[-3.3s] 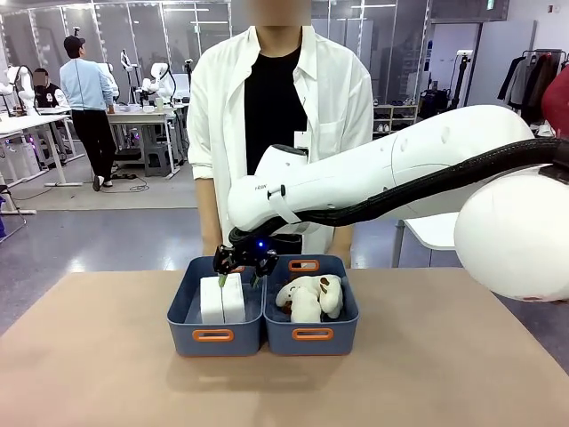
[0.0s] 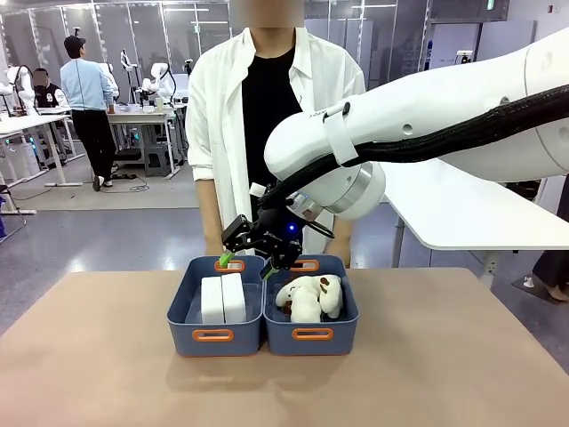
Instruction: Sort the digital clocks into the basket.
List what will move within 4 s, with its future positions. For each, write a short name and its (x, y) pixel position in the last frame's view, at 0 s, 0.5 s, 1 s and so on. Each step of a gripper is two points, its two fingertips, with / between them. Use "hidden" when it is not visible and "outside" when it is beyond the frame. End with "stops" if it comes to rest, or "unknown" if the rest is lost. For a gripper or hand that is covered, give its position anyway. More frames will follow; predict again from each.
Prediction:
robot's right gripper: (258, 278)/(221, 263) (290, 249)/(265, 219) (396, 284)/(395, 242) (488, 275)/(504, 230) stops

